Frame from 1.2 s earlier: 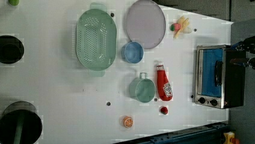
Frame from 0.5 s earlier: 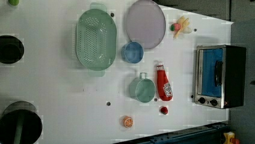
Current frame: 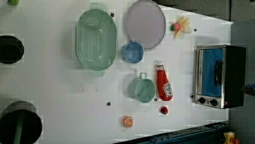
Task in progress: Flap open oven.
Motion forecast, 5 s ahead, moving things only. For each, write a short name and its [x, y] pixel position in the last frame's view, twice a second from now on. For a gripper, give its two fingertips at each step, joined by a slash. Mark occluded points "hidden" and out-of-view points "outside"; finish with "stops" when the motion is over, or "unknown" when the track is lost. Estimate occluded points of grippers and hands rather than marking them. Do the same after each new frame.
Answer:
blue oven door with black handle: [212, 73] [212, 73] [212, 73] [212, 73] [212, 73] [212, 73] [211, 73] [205, 73] [196, 72] [191, 72] [190, 72]
black robot gripper: [241, 89]/[242, 88] [242, 84]/[242, 83] [241, 80]/[242, 78] [228, 78]/[228, 77] [221, 77]/[222, 76] [219, 77]/[220, 75] [217, 76]/[217, 74] [205, 75]/[205, 73] [190, 74]/[191, 72] [183, 74]/[183, 72] [183, 68]/[184, 66]

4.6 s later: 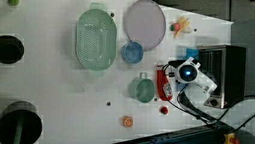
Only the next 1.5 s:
black robot gripper: [182, 74]/[182, 72] [183, 66]/[184, 64] [196, 67]/[194, 64] [222, 78]/[220, 75]

